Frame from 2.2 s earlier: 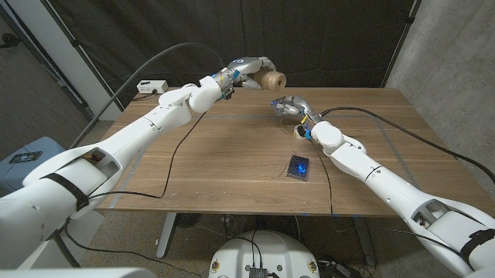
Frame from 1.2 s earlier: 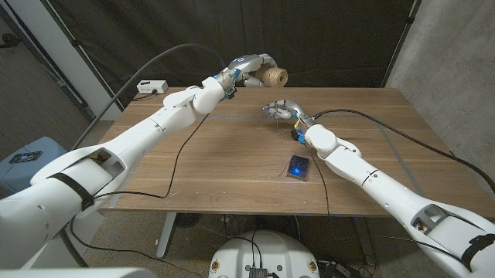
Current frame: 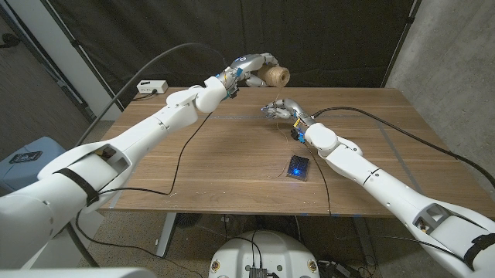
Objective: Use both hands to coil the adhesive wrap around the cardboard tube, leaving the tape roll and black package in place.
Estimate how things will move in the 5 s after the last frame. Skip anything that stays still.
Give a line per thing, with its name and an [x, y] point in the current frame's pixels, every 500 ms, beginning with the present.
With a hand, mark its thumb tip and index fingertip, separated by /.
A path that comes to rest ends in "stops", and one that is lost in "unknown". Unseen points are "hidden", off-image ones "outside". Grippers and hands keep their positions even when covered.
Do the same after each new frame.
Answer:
right hand: [267, 113]/[261, 109] [265, 113]/[259, 110] [263, 112]/[257, 108] [262, 110]/[257, 106] [262, 108]/[256, 105] [262, 109]/[256, 105] [260, 109]/[254, 106] [257, 107]/[251, 104] [256, 103]/[250, 99] [255, 99]/[249, 95] [253, 95]/[247, 90]

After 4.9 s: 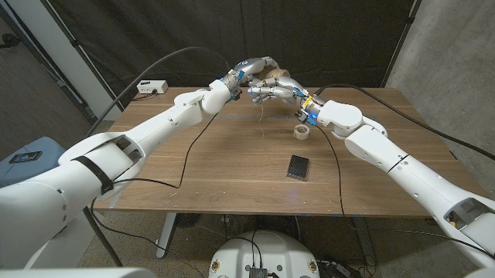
spool of brown twine: [275, 78] [275, 80] [276, 82] [276, 84] [277, 86] [278, 88] [278, 91] [279, 93] stops
left hand: [266, 88]/[279, 69] [267, 90]/[280, 71] [268, 92]/[280, 73] [269, 94]/[281, 75] [270, 96]/[282, 78] [271, 98]/[282, 80] [271, 100]/[283, 82] stops
right hand: [254, 96]/[248, 91] [250, 92]/[244, 87] [245, 89]/[239, 83] [242, 85]/[236, 79] [244, 79]/[238, 73] [246, 74]/[241, 68] [249, 70]/[244, 63] [253, 67]/[248, 60] [259, 66]/[254, 58] [266, 66]/[261, 58] [273, 66]/[267, 58]

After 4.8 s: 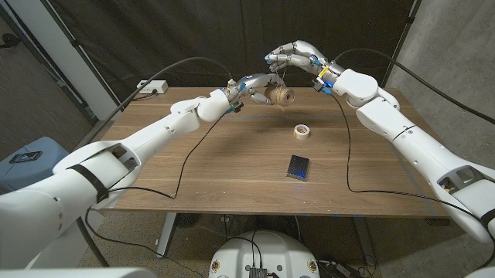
spool of brown twine: [280, 95] [281, 95] [281, 94] [282, 94] [283, 93] [283, 91] [281, 89] [280, 88] [280, 86] stops
left hand: [271, 103]/[284, 86] [272, 103]/[285, 86] [273, 103]/[286, 85] [273, 102]/[286, 85] [274, 101]/[287, 84] [273, 99]/[287, 82] [272, 98]/[286, 80] [271, 96]/[286, 78] [271, 95]/[285, 77] stops
right hand: [271, 66]/[265, 58] [276, 66]/[270, 58] [281, 66]/[274, 58] [285, 66]/[279, 59] [288, 67]/[282, 59] [290, 69]/[283, 62] [291, 72]/[285, 65] [293, 75]/[287, 69] [294, 78]/[290, 74] [296, 83]/[292, 79] [297, 87]/[292, 84]

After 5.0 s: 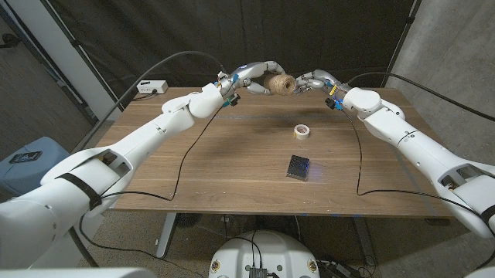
right hand: [297, 87]/[292, 84] [295, 91]/[291, 89] [294, 94]/[288, 92] [292, 97]/[285, 93] [291, 100]/[285, 97] [290, 103]/[284, 100] [289, 107]/[283, 103] [288, 109]/[282, 107] [287, 111]/[281, 108] [284, 112]/[278, 110] [282, 114]/[275, 112]

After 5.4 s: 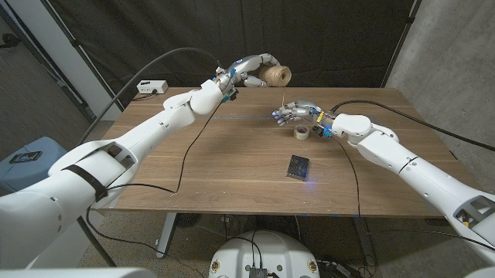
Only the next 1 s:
right hand: [279, 116]/[272, 114] [275, 118]/[268, 117] [268, 121]/[261, 120]

